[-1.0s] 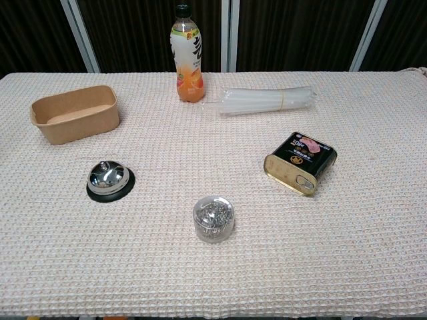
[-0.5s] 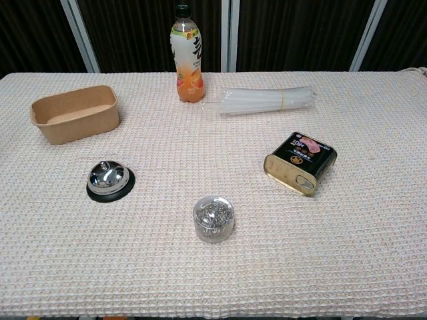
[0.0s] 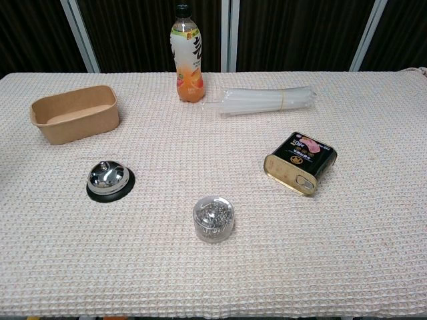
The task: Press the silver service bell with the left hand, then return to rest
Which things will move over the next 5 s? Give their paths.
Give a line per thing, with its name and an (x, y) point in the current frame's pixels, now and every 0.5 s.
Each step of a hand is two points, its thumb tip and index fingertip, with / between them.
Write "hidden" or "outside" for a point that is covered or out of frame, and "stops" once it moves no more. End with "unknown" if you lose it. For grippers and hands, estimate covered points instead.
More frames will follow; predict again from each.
left robot hand: outside (13, 172)/(54, 136) (44, 184)/(81, 151) (62, 189)/(100, 157) (65, 195)/(103, 165) (66, 184)/(102, 153) (66, 195)/(104, 166) (67, 198)/(105, 170) (67, 194)/(105, 166) (53, 181)/(90, 149) (2, 123)/(35, 86)

